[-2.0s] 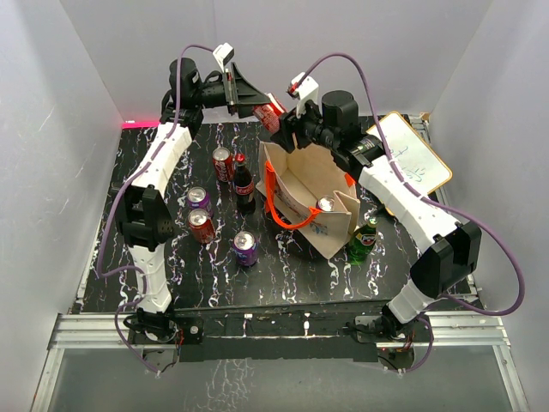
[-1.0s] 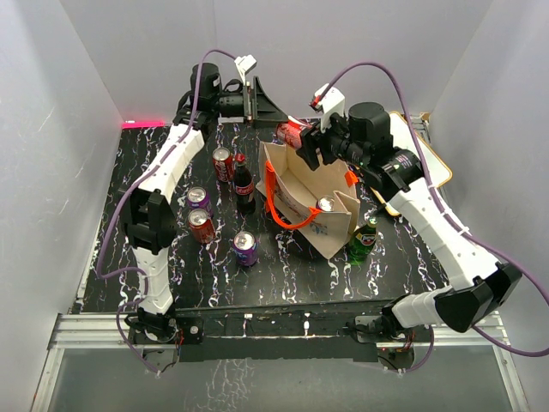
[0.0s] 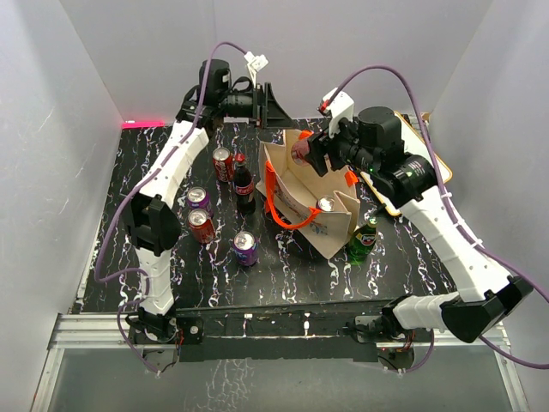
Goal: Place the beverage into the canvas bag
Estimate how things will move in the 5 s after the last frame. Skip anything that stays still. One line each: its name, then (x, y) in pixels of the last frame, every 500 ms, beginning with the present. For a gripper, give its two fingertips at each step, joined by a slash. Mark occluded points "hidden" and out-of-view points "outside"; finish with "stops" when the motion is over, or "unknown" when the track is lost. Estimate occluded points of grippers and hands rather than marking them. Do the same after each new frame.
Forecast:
red cola can: (305, 151) (313, 165) (321, 178) (331, 194) (330, 201) (317, 203) (308, 206) (308, 207) (313, 205) (301, 190) (311, 194)
robot's left gripper: (287, 124)/(295, 125) (267, 129)/(283, 139) (278, 150)/(280, 152) (279, 155)/(280, 155) (281, 156)/(282, 157) (283, 154)/(284, 155) (281, 152)/(282, 152) (277, 146)/(278, 146) (278, 140)/(279, 140) stops
robot's right gripper: (307, 154)/(327, 138) (306, 169)/(324, 154) (308, 178)/(326, 165) (331, 188)/(350, 172) (335, 204)/(352, 187) (314, 204)/(327, 188) (304, 204)/(316, 188) (308, 207)/(319, 190) (311, 207)/(322, 190) (295, 188)/(309, 174) (309, 194)/(322, 179)

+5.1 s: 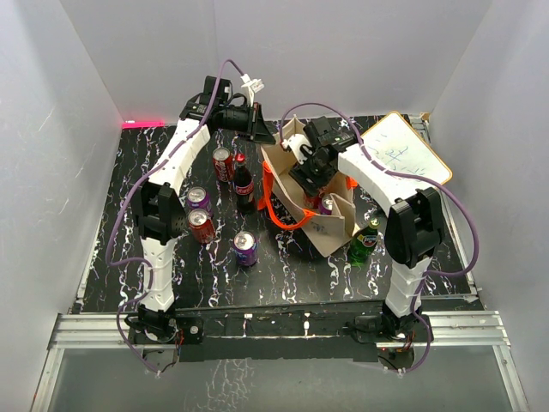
red cola can: (313, 195) (317, 202) hidden hidden hidden hidden hidden hidden hidden hidden (303, 215)
canvas bag with orange handles: (310, 188) (315, 191) (319, 188) (321, 185) (320, 185) (317, 187) (313, 193) (311, 197) stops
robot's left gripper: (276, 142)/(276, 142) (276, 140)/(276, 140) (270, 133)/(271, 133) (267, 130)/(268, 130) (266, 129)/(267, 130) (268, 129)/(269, 129) (271, 130)/(271, 130) stops
robot's right gripper: (310, 195)/(323, 180) (315, 204)/(326, 188) (319, 212)/(329, 197) (325, 223)/(333, 208) (319, 223)/(328, 209) (315, 225)/(320, 210) (310, 236)/(310, 219) (306, 244)/(305, 227) (300, 244)/(300, 222) (294, 230)/(295, 204) (290, 209)/(298, 180)

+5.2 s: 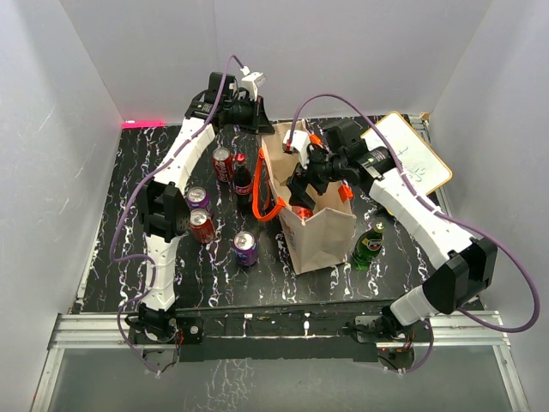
canvas bag with orange handles: (310, 197) (311, 198) (311, 201) (312, 199) (315, 191) (319, 179) (322, 174) (323, 175) (325, 175) (325, 177) (323, 180)
robot's left gripper: (275, 132)/(275, 132) (275, 134)/(276, 134) (275, 138)/(276, 138) (279, 133)/(281, 134) (279, 123)/(279, 123) (269, 122)/(271, 123) (266, 108)/(279, 115) (280, 111)/(287, 126) (300, 146)/(302, 164) (299, 165)/(297, 176) (292, 185)/(291, 188)
robot's right gripper: (289, 202)/(301, 175) (293, 214)/(307, 194) (305, 242)/(315, 220) (301, 213)/(320, 193) (311, 179)/(328, 168) (305, 165)/(322, 153) (297, 160)/(314, 149) (302, 148)/(321, 139) (311, 151)/(330, 145) (317, 159)/(334, 154) (328, 182)/(343, 175)

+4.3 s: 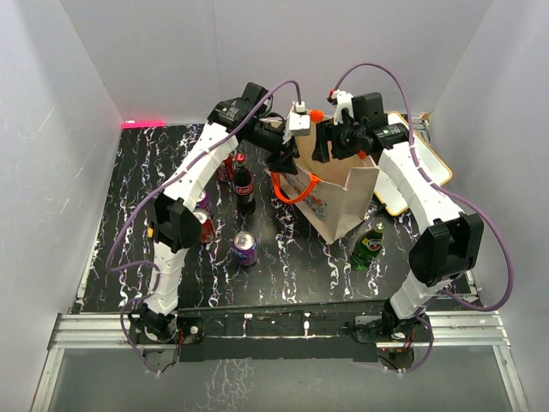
red cola can: hidden hidden (315, 188) (314, 190) (313, 191) (312, 188) (312, 187) (310, 185) (308, 182) (307, 179) (313, 176)
canvas bag with orange handles: (325, 176) (324, 179) (323, 182) (319, 185) (317, 185) (317, 182) (317, 179) (317, 178) (318, 178) stops
robot's left gripper: (299, 159)/(299, 173) (293, 183)/(291, 188) (294, 189)/(293, 190) (290, 198)/(289, 199) (286, 200)/(286, 201) (285, 199)/(285, 200) (286, 197)/(285, 197) (287, 194)/(287, 195) (288, 191)/(287, 192) (289, 187)/(288, 188) (290, 182)/(290, 184)
robot's right gripper: (314, 156)/(332, 151) (326, 173)/(342, 167) (328, 198)/(341, 188) (328, 207)/(340, 197) (320, 190)/(336, 180) (306, 182)/(325, 172) (304, 186)/(323, 175) (299, 186)/(317, 174) (297, 181)/(311, 172) (298, 170)/(312, 161) (308, 164)/(310, 163)

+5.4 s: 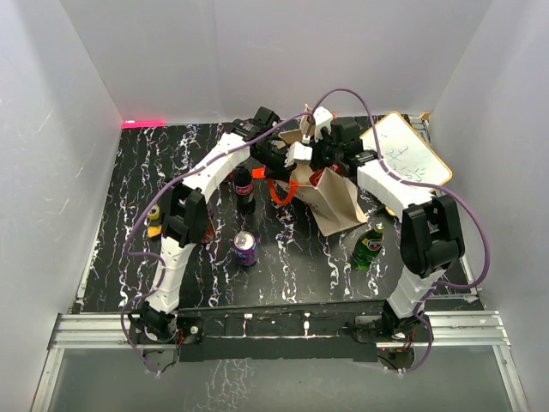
red cola can: (322, 175) (326, 173) (331, 180) (335, 180) (339, 178) (342, 177) (343, 177) (341, 176) (339, 176) hidden hidden
canvas bag with orange handles: (322, 177) (323, 178) (327, 182) (328, 179) (329, 179) (329, 180) (329, 180) (330, 178) stops
robot's right gripper: (307, 159)/(317, 154) (318, 157)/(334, 152) (339, 193)/(347, 188) (324, 172)/(343, 165) (326, 168)/(348, 161) (315, 176)/(330, 169) (305, 179)/(314, 174) (322, 158)/(346, 149) (317, 175)/(344, 168) (312, 182)/(335, 175) (324, 173)/(326, 172)

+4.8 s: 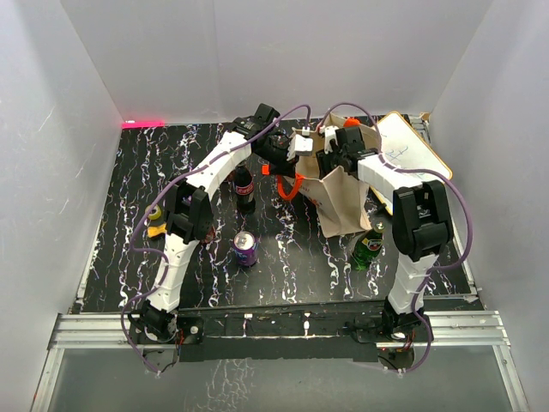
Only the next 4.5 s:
robot's left gripper: (295, 176)/(295, 177) (295, 177)/(295, 178) (297, 175)/(297, 177) (304, 153)/(307, 169) (302, 121)/(318, 137) (280, 127)/(302, 133) (287, 135)/(306, 139) (298, 136)/(315, 140) (302, 139)/(312, 141) (305, 144)/(310, 145)
robot's right gripper: (321, 179)/(329, 176) (324, 146)/(326, 145) (330, 173)/(333, 171) (333, 183)/(339, 179) (337, 144)/(355, 137) (328, 150)/(343, 146) (330, 162)/(342, 157) (338, 177)/(345, 173) (344, 205)/(349, 201) (343, 212)/(348, 208)

